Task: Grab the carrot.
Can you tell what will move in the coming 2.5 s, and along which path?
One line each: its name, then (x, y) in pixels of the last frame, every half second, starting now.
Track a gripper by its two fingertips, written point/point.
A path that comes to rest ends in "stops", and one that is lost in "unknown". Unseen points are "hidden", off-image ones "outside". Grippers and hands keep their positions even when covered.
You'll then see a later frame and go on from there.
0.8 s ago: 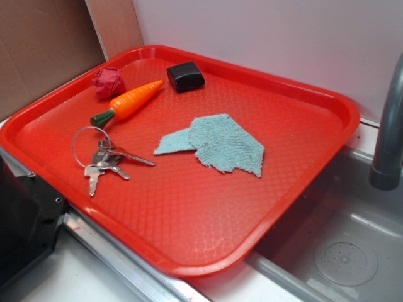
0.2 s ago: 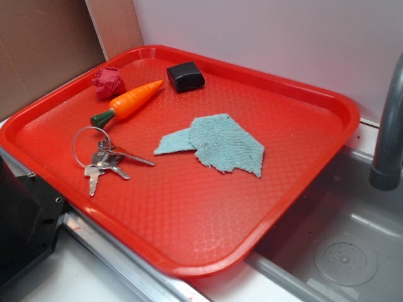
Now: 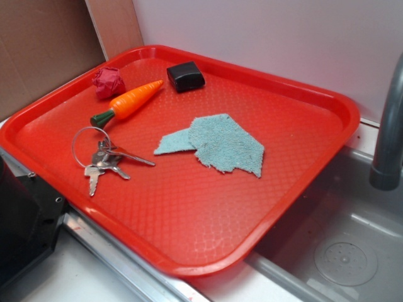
robot's right gripper: outside (51, 25)/(91, 33) (94, 64)/(132, 71) (119, 94)/(151, 102) (133, 99)/(154, 105) (133, 96)/(152, 103)

